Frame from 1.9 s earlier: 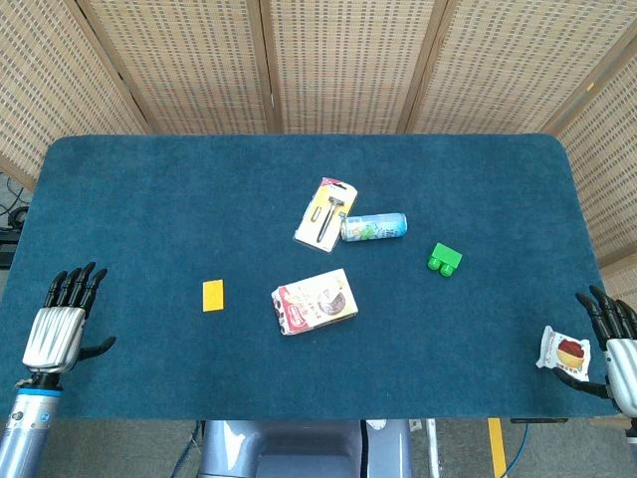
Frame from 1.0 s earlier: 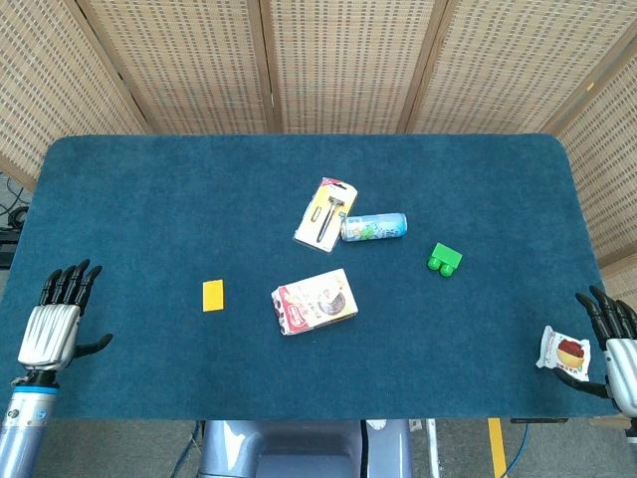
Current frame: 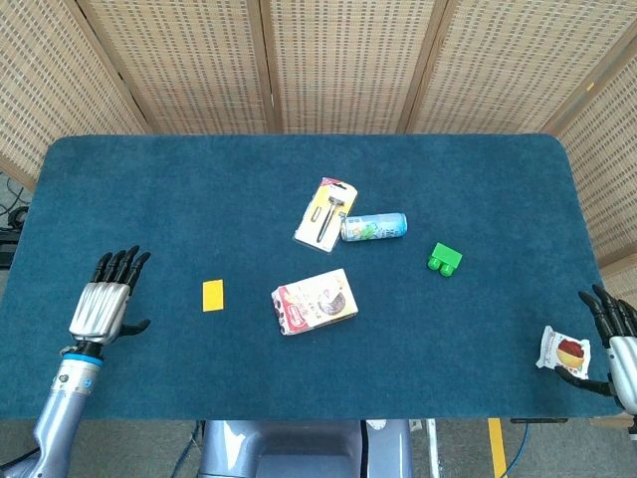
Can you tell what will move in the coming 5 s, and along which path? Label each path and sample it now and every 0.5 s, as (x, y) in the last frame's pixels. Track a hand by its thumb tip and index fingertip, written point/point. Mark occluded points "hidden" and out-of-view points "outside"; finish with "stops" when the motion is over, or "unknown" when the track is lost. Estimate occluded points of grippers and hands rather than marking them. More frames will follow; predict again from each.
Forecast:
left robot hand: (149, 322)/(149, 254) (183, 317)/(189, 253) (205, 312)/(213, 252) (211, 313)/(222, 254) (214, 314)/(225, 257) (216, 309)/(225, 255) (215, 297)/(225, 253) (217, 302)/(227, 257) (212, 306)/(221, 274) (209, 307)/(216, 288) (206, 310)/(211, 294)
right robot hand: (555, 367)/(579, 293) (560, 367)/(584, 292) (563, 366)/(589, 291) (565, 365)/(593, 290) stops

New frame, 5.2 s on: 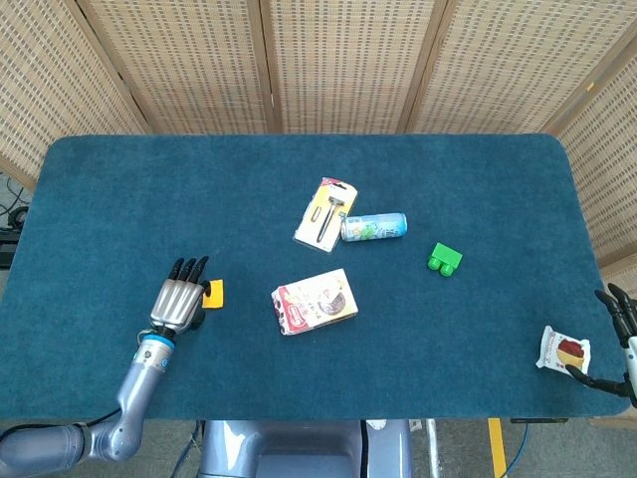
yellow tape piece: (213, 294) (213, 294) (213, 294) (213, 292) (213, 291) (213, 290) (213, 289) (213, 288) (212, 281) (209, 275) (203, 275)
left robot hand: (204, 312)/(208, 295) (204, 311)/(208, 294) (208, 309)/(214, 293) (210, 304)/(213, 296) (209, 300)/(211, 296) (208, 298)/(210, 295) (207, 295)/(209, 293) (205, 289)/(207, 286) (203, 277)/(205, 273) (202, 268)/(204, 256) (196, 269)/(200, 234)

